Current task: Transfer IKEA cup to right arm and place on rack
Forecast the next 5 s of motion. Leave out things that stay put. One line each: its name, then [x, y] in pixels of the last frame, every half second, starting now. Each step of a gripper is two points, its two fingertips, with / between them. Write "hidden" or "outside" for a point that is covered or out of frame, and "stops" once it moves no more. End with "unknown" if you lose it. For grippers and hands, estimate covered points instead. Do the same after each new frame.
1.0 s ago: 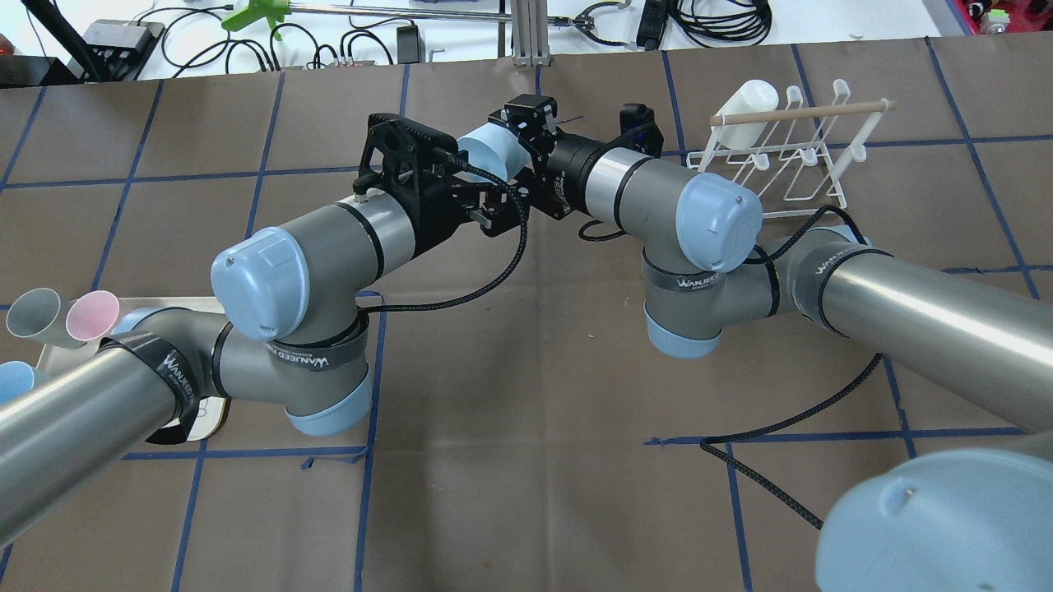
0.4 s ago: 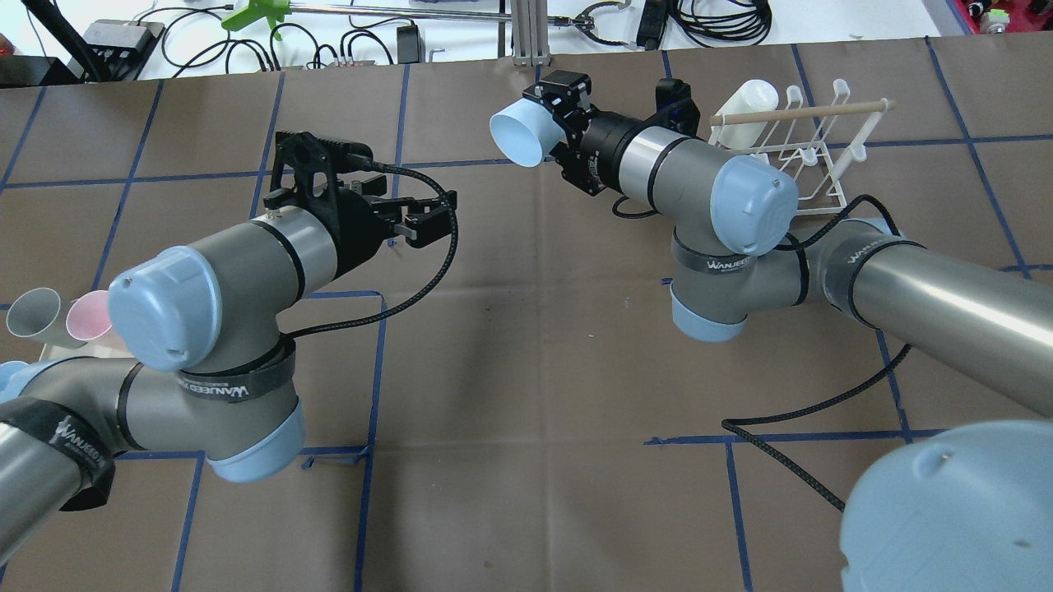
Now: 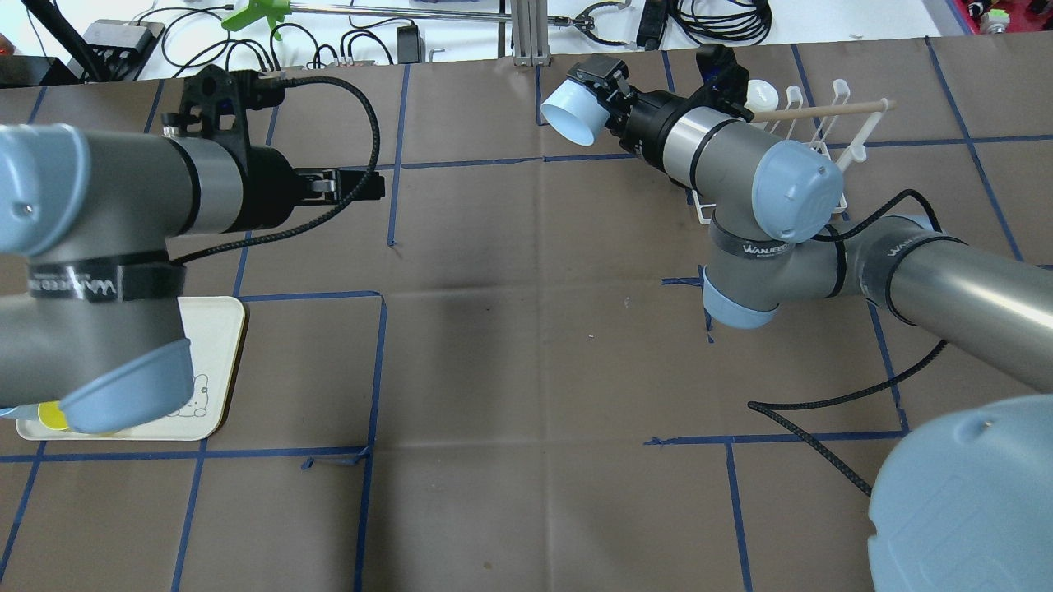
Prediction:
light blue cup: [576, 110] [690, 57] [818, 5] [861, 9] [879, 17] [878, 25] [871, 35] [862, 46] [846, 83] [829, 122] [823, 120]
robot's left gripper: [314, 188]/[380, 186] [244, 211]/[318, 203] [219, 188]/[303, 185] [230, 184]/[313, 182] [235, 186]/[319, 184] stops
robot's right gripper: [576, 72]/[598, 109] [670, 37]/[709, 53] outside outside [848, 13]/[896, 10] [848, 24]/[895, 21] [841, 34]/[887, 32] [833, 46]/[877, 44] [827, 53]/[871, 51] [821, 54]/[873, 51] [823, 47]/[881, 45]

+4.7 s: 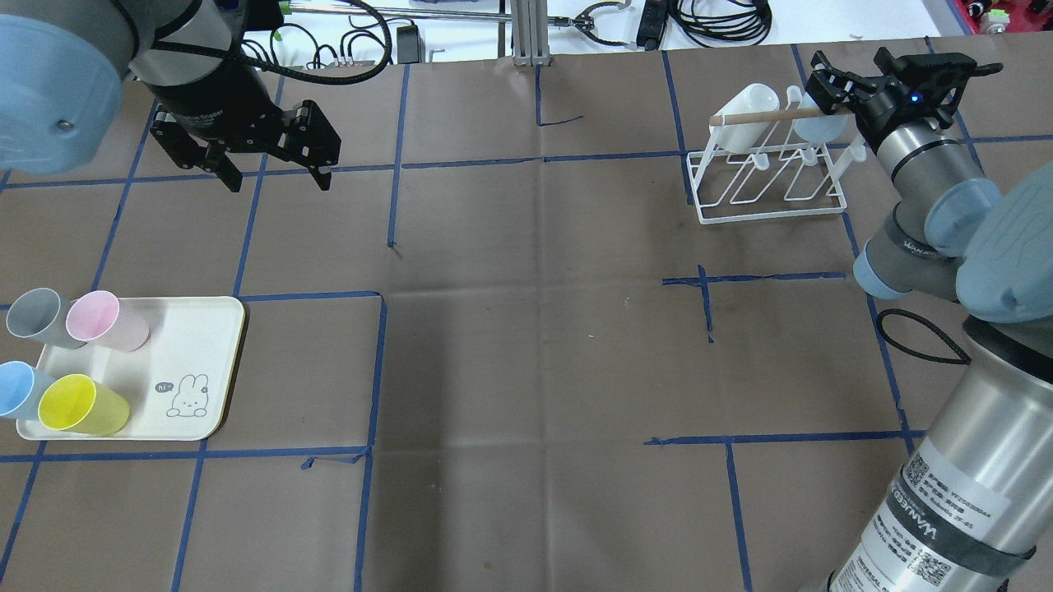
robot's right gripper: [819, 55]/[877, 52] [830, 33]/[891, 31] [847, 0]/outside outside [845, 15]/[921, 15] [835, 75]/[917, 73] [835, 108]/[922, 109] [820, 183]/[908, 186] [733, 240]/[819, 233] [692, 269]/[779, 259] [693, 270]/[780, 259]

